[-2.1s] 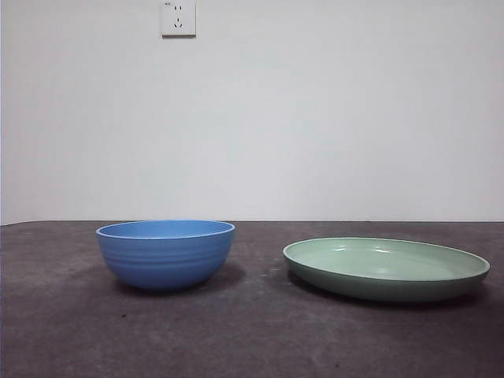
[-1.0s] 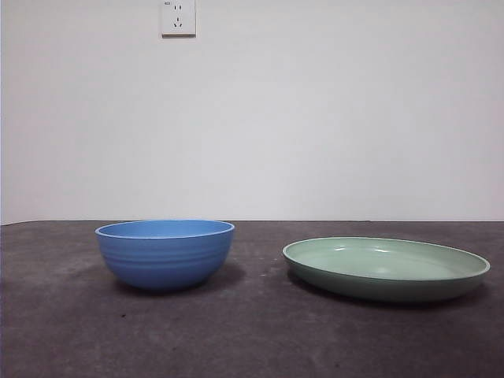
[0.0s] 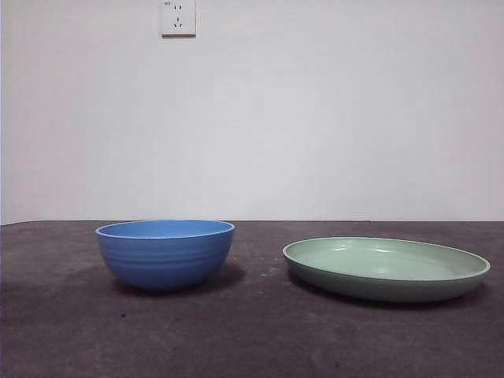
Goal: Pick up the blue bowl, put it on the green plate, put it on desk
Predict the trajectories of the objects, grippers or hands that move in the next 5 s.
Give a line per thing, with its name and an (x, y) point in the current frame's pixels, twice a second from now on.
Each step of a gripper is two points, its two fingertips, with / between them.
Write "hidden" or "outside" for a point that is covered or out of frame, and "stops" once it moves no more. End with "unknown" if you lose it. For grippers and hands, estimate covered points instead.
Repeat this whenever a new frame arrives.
blue bowl: (165, 254) (165, 254) (165, 254) (165, 254) (165, 254) (165, 254) (165, 254) (164, 254) (190, 214) (233, 154) (319, 137)
left gripper: outside outside outside (2, 61)/(41, 10) (36, 128)/(95, 91) (74, 196)/(132, 182) (87, 239)/(140, 233) (99, 245)/(123, 242) (132, 203)/(142, 202) (175, 144)/(184, 142) (259, 137)/(267, 134)

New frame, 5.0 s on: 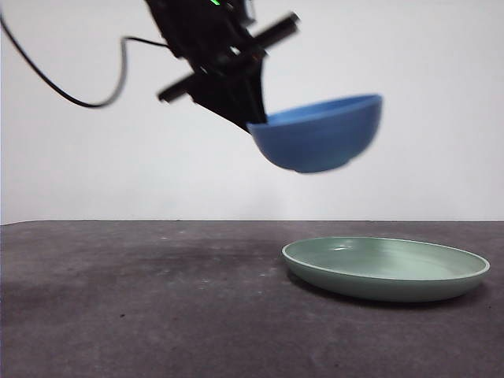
blue bowl: (317, 134) (370, 199) (376, 241) (383, 246) stops
left gripper: (257, 135)/(265, 132) (310, 195)/(317, 192) (315, 236)/(323, 234) (303, 235)/(333, 227) (296, 180)/(328, 172) outside (143, 88)/(171, 52) (150, 81)/(178, 44) stops
right gripper: outside outside outside outside outside outside outside outside (481, 181)/(502, 193) (464, 244)/(499, 256) (458, 262)/(482, 267)

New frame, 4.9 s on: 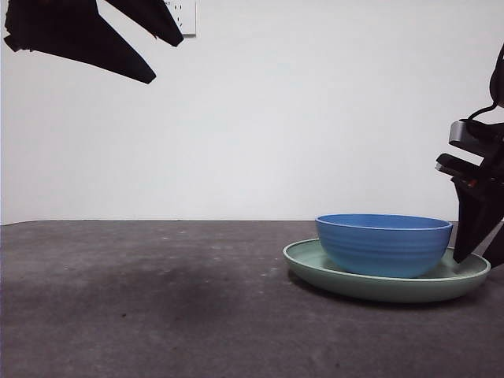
blue bowl: (383, 246) (383, 246) (376, 243) (311, 189) (253, 216) (248, 242) stops
green plate: (386, 269) (386, 269) (381, 267) (311, 213) (253, 240) (247, 265) stops
left gripper: (152, 80)/(180, 43) (152, 80)/(180, 43) (151, 81)/(180, 43) (151, 81)/(180, 43) (151, 82)/(178, 44) (147, 85)/(175, 47) (140, 90)/(169, 53) (140, 91)/(169, 53) (141, 90)/(170, 52) (143, 87)/(168, 55) (148, 79)/(161, 63)
right gripper: (457, 261)/(483, 267) (461, 262)/(477, 268) (454, 255)/(464, 259) (388, 202)/(397, 205) (331, 225)/(338, 227) (320, 246)/(334, 249) (331, 196)/(362, 209) (385, 58)/(417, 82) (426, 38)/(452, 78) (430, 35)/(452, 69) (437, 45)/(450, 62)

